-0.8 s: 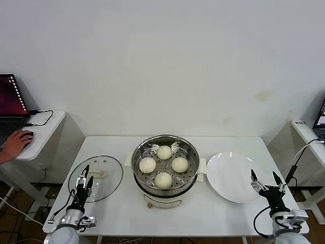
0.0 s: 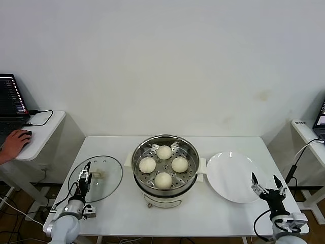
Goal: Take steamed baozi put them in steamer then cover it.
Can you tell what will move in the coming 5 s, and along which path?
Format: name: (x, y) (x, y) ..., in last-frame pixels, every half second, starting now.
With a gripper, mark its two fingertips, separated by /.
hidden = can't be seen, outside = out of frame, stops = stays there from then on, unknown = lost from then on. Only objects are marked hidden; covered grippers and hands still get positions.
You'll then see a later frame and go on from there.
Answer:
glass lid with cream handle: (95, 178) (95, 178) (95, 178) (95, 178) (91, 179) (82, 177) (80, 172) (90, 162) (120, 156) (149, 154) (165, 156)
robot's left gripper: (91, 162)/(92, 174) (92, 159)/(93, 171) (92, 155)/(94, 167) (91, 161)/(92, 168) (90, 165)/(90, 166) (80, 162)/(81, 163) (72, 161)/(73, 162) (82, 146)/(82, 147) (110, 138)/(111, 139) (142, 135)/(142, 136) (163, 135)/(163, 136)
robot's right gripper: (277, 177)/(256, 173) (276, 180)/(256, 177) (276, 182)/(256, 179) (277, 184)/(256, 181) (275, 184)/(254, 181) (269, 184)/(249, 182) (268, 182)/(248, 179) (266, 180)/(246, 177) (268, 180)/(248, 176) (269, 182)/(249, 178) (270, 182)/(250, 178)

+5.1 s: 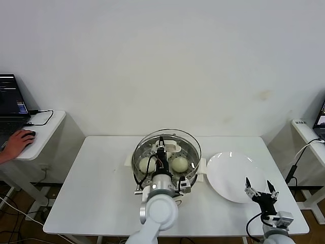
robot's left gripper: (164, 136)/(164, 137) (166, 142)/(166, 143) (163, 141)/(163, 143) (163, 142)/(163, 143) (164, 142)/(164, 144) (164, 142)/(164, 146) (162, 137)/(165, 151) (161, 139)/(165, 155) (153, 141)/(158, 156) (120, 141)/(131, 155) (88, 161)/(110, 169)
robot's right gripper: (270, 183)/(250, 178) (270, 182)/(250, 178) (272, 181)/(252, 177) (272, 181)/(253, 177) (274, 181)/(254, 177) (274, 181)/(254, 177) (274, 181)/(254, 177) (276, 181)/(255, 177) (271, 181)/(251, 178) (263, 179)/(243, 177) (253, 184)/(233, 184)

